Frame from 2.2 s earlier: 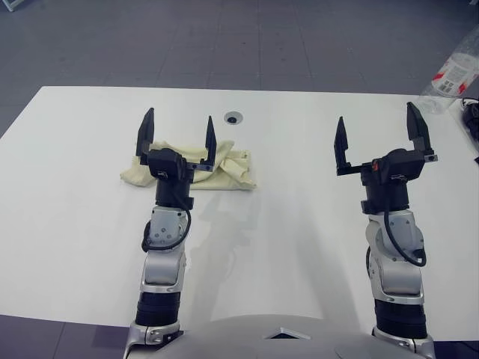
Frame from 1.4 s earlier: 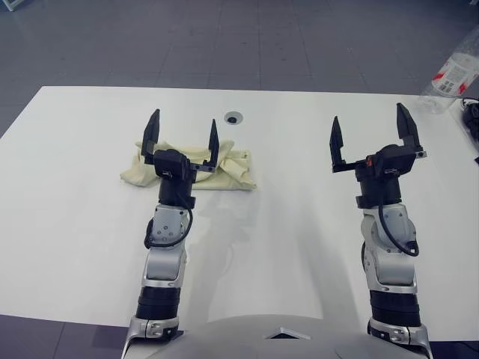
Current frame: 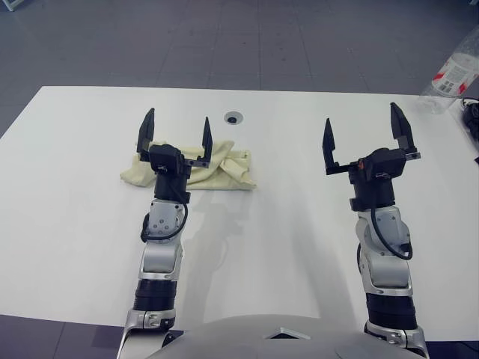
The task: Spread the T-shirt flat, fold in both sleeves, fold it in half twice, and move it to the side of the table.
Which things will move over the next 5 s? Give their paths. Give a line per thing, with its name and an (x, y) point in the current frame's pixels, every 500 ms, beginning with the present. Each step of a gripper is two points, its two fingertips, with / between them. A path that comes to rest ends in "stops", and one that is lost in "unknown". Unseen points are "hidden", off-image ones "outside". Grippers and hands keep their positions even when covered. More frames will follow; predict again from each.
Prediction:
pale yellow T-shirt: (192, 167) (192, 167) (195, 167) (228, 197) (259, 251) (259, 256) (259, 254) (262, 256) (308, 227) (307, 233) (307, 233)
left gripper: (153, 108)/(207, 117) (147, 126)/(189, 131) (151, 132)/(186, 145) (188, 149)/(220, 168) (208, 198)/(244, 211) (213, 190)/(251, 203) (165, 123)/(215, 132) (155, 126)/(204, 132) (165, 130)/(213, 138) (204, 147)/(242, 165) (250, 167)/(269, 201)
right gripper: (328, 117)/(393, 102) (333, 120)/(398, 106) (329, 124)/(393, 108) (321, 126)/(383, 110) (323, 120)/(389, 105) (323, 115)/(388, 102) (273, 201)/(306, 168) (286, 247)/(290, 205) (326, 213)/(322, 177) (309, 218)/(307, 178) (311, 180)/(335, 137)

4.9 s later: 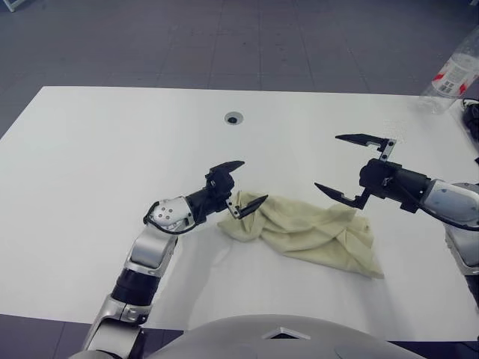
pale yellow T-shirt: (307, 233) (307, 233) (308, 237) (296, 247) stops
left gripper: (245, 162)/(268, 195) (273, 185)/(275, 226) (259, 215)/(257, 261) (256, 225)/(253, 274) (262, 217)/(259, 264) (261, 223)/(261, 258) (260, 239)/(260, 257) (261, 253)/(261, 257) (260, 240)/(260, 245) (249, 264)/(248, 268) (253, 281)/(253, 285)
right gripper: (314, 183)/(335, 137) (298, 167)/(332, 140) (293, 165)/(328, 141) (295, 160)/(330, 139) (294, 160)/(330, 139) (290, 162)/(326, 140) (288, 164)/(322, 142) (285, 165)/(320, 143) (284, 165)/(318, 142) (305, 158)/(344, 130) (313, 218)/(329, 173)

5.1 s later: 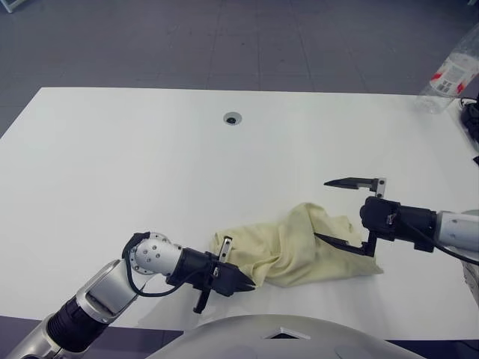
pale yellow T-shirt: (296, 248) (296, 249) (296, 250) (296, 252) (296, 252) (296, 252) (294, 253) (293, 255) (292, 233) (285, 169) (272, 130)
left gripper: (255, 284)/(254, 289) (266, 290)/(265, 294) (275, 298)/(273, 303) (280, 298)/(278, 303) (281, 298)/(279, 302) (278, 294)/(276, 298) (273, 292)/(272, 296) (268, 290)/(267, 294) (266, 260)/(265, 264) (252, 179)/(253, 183) (230, 127)/(231, 130)
right gripper: (314, 233)/(324, 184) (298, 229)/(290, 185) (296, 239)/(280, 202) (292, 240)/(279, 215) (286, 233)/(281, 224) (286, 232)/(284, 226) (297, 259)/(295, 254) (308, 287)/(305, 282) (307, 270)/(305, 265) (298, 189)/(299, 185) (318, 151)/(319, 146)

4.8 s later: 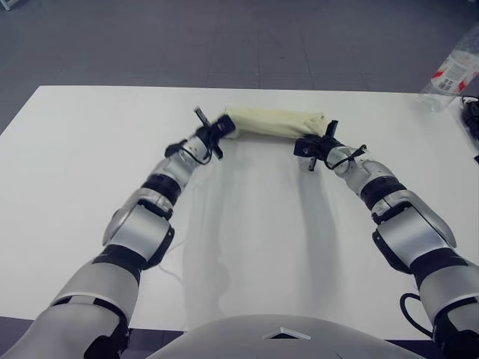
pale yellow T-shirt: (274, 124) (269, 140) (266, 251) (266, 251) (266, 258) (266, 258) (266, 235) (266, 211) (267, 204) (269, 206) (271, 209)
left gripper: (231, 122)/(233, 126) (228, 135)/(228, 138) (191, 328)/(189, 333) (206, 320)/(204, 325) (224, 294)/(210, 326) (216, 193)/(227, 232) (212, 170)/(223, 207) (208, 146)/(219, 183) (199, 138)/(214, 174) (189, 139)/(207, 175) (178, 141)/(200, 177)
right gripper: (301, 142)/(303, 138) (343, 164)/(344, 159) (350, 326)/(347, 319) (343, 324)/(340, 317) (341, 304)/(334, 274) (319, 231)/(326, 191) (314, 207)/(325, 169) (309, 183)/(324, 148) (319, 185)/(333, 150) (337, 206)/(348, 169) (356, 227)/(364, 187)

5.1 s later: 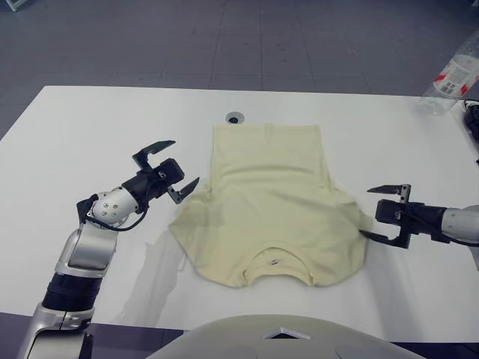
pale yellow T-shirt: (271, 209) (271, 210) (272, 211) (272, 212) (273, 212) (273, 212) (274, 212) (276, 211) (278, 210) stops
left gripper: (176, 141)/(199, 177) (174, 160)/(189, 197) (172, 178)/(178, 217) (170, 195)/(170, 233) (173, 211)/(172, 233) (176, 227)/(174, 233) (179, 226)/(178, 230) (194, 215)/(194, 220) (212, 210)/(211, 215) (241, 216)/(239, 223) (259, 195)/(258, 210)
right gripper: (359, 231)/(367, 191) (346, 210)/(364, 177) (333, 188)/(361, 163) (323, 169)/(360, 151) (325, 160)/(365, 142) (327, 150)/(370, 132) (338, 133)/(385, 117) (331, 136)/(377, 118) (321, 140)/(366, 122) (316, 143)/(361, 123) (315, 143)/(360, 123)

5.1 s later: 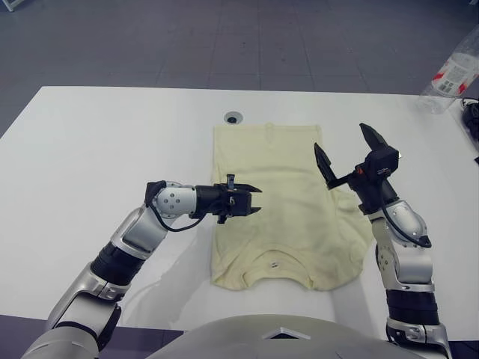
left gripper: (262, 191)/(261, 208) (210, 114)/(234, 142) (187, 105)/(222, 127) (164, 96)/(211, 111) (154, 93)/(205, 105) (155, 93)/(205, 105) (158, 93)/(207, 105) (162, 94)/(211, 107) (167, 94)/(215, 108) (176, 99)/(223, 116) (188, 106)/(231, 126)
right gripper: (315, 143)/(360, 123) (353, 168)/(395, 140) (360, 196)/(386, 169) (368, 224)/(377, 198) (370, 234)/(370, 220) (369, 232)/(366, 226) (356, 223)/(354, 219) (326, 215)/(323, 211) (306, 218)/(303, 208) (309, 228)/(307, 202) (320, 244)/(316, 208)

